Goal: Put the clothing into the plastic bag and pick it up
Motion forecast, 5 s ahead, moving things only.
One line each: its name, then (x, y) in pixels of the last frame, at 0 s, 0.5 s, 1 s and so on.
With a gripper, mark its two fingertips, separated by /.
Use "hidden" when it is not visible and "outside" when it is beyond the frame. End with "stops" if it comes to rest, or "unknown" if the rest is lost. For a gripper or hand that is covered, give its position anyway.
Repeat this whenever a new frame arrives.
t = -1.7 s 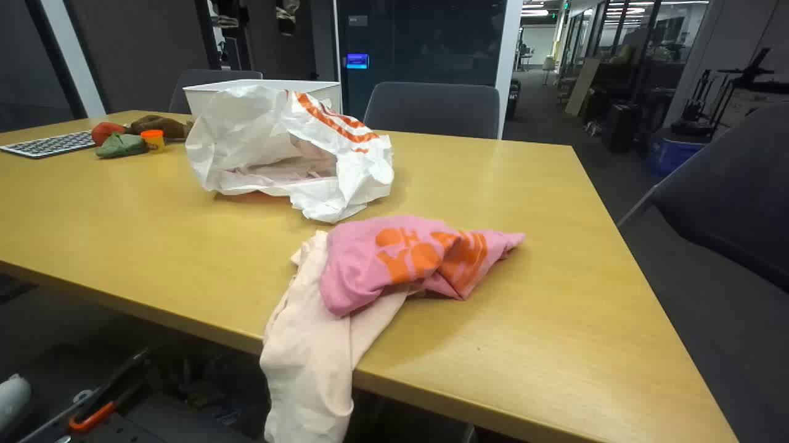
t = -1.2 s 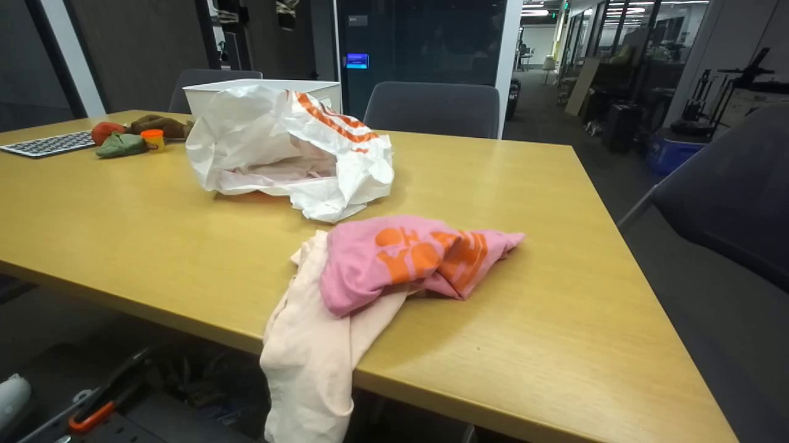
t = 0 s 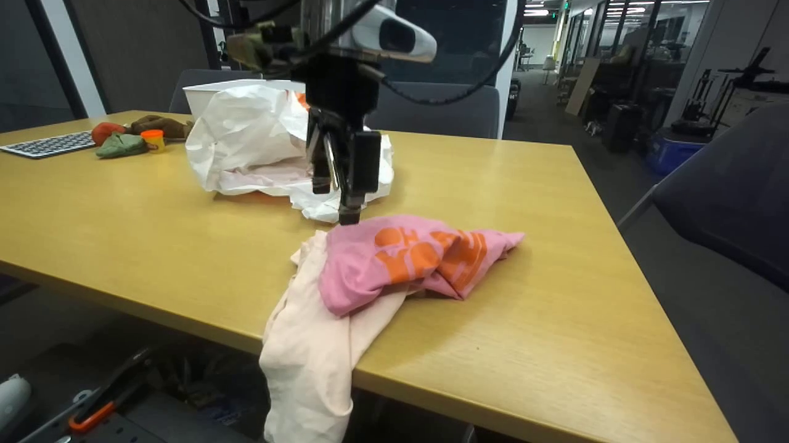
pink shirt with orange lettering: (412, 261) (413, 260) (415, 260) (394, 219) (359, 150) (323, 82) (250, 117) (238, 142) (234, 141) (258, 150) (272, 167)
black robot gripper: (322, 192)/(349, 223) (348, 217)/(367, 238) (375, 241)/(386, 253) (363, 208)/(371, 216) (324, 136)/(333, 142) (285, 64)/(295, 69) (225, 92)/(234, 95) (224, 113)/(234, 114) (229, 110)/(238, 112) (254, 123)/(263, 124) (271, 136)/(286, 139)

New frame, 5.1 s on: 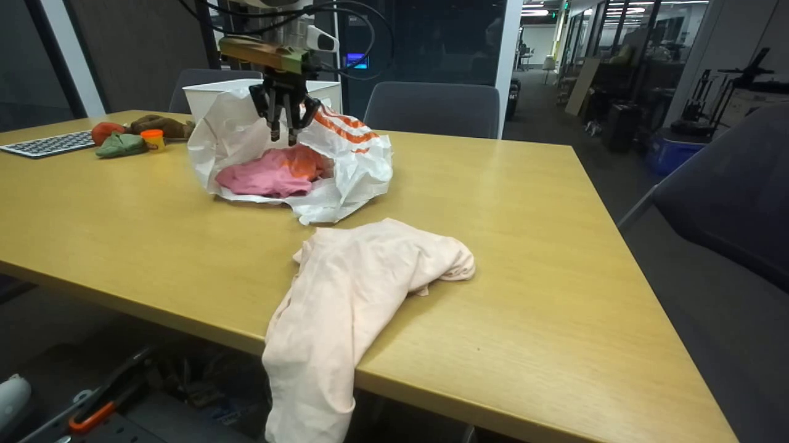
pale peach garment: (348, 308) (348, 308) (348, 308) (348, 308) (348, 309) (349, 292) (359, 223) (349, 128) (295, 68) (254, 109) (247, 151)
black robot gripper: (275, 139)/(292, 144) (266, 114)/(307, 128) (283, 161)/(321, 184) (303, 213)/(336, 245) (328, 235)/(349, 271) (341, 236)/(348, 246) (347, 156)/(356, 164) outside outside (231, 60)/(240, 66) (233, 90)/(242, 95)

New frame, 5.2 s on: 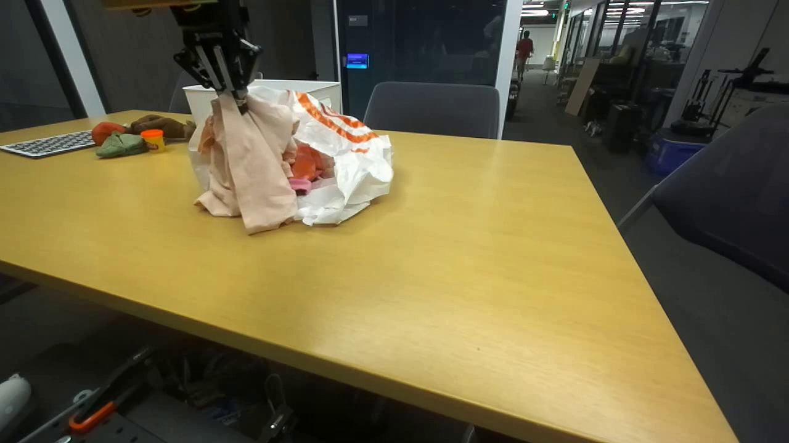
pink shirt with orange lettering: (274, 172) (274, 172) (274, 172) (292, 166) (320, 157) (335, 153) (323, 156) (311, 159) stops
pale peach garment: (247, 161) (249, 171) (250, 178) (268, 173) (299, 165) (317, 163) (303, 163) (290, 163) stops
white and orange plastic bag: (292, 151) (292, 152) (292, 154) (307, 149) (329, 143) (340, 141) (330, 142) (320, 143) stops
black robot gripper: (234, 108)/(243, 112) (243, 124)/(252, 127) (250, 137)/(258, 140) (275, 140)/(283, 142) (295, 135)/(302, 138) (296, 135)/(306, 138) (287, 131)/(310, 137) (277, 128)/(313, 136) (245, 128)/(291, 137) (194, 130)/(248, 141) (192, 137)/(250, 140)

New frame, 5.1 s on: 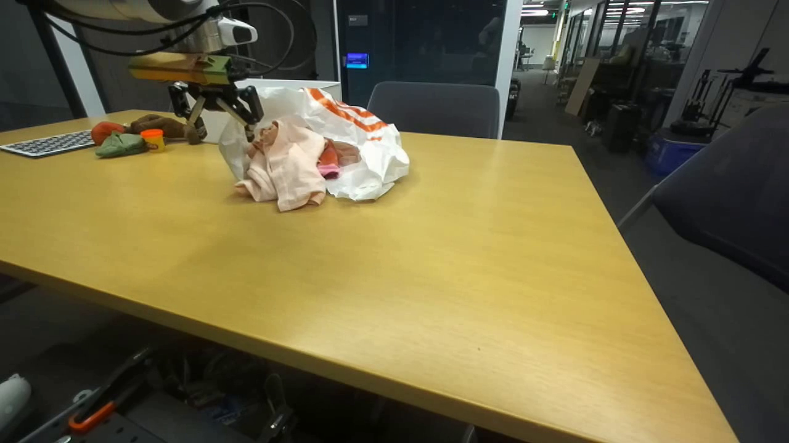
pink shirt with orange lettering: (306, 160) (306, 160) (306, 160) (311, 161) (333, 164) hidden hidden hidden hidden hidden hidden
pale peach garment: (284, 164) (284, 164) (284, 164) (289, 165) (311, 170) hidden hidden hidden hidden hidden hidden
white and orange plastic bag: (316, 144) (316, 144) (316, 144) (318, 144) (322, 143) (316, 123) (299, 123) (280, 126) (267, 130) (171, 140) (121, 144)
black robot gripper: (194, 138)/(251, 140) (208, 152)/(252, 157) (218, 159)/(241, 162) (232, 162)/(239, 165) (248, 157)/(255, 158) (273, 83)/(282, 80) (263, 57)/(271, 52) (243, 44)/(252, 38) (168, 77)/(178, 71) outside outside

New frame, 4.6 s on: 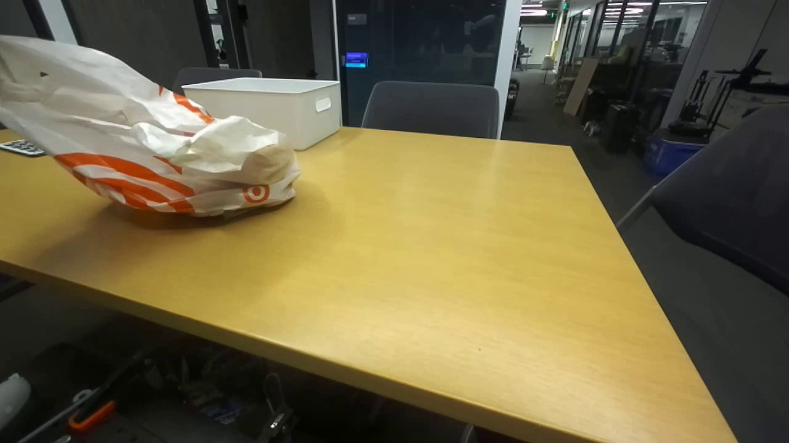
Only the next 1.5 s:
white and orange plastic bag: (145, 143) (115, 145) (98, 143) (116, 135)

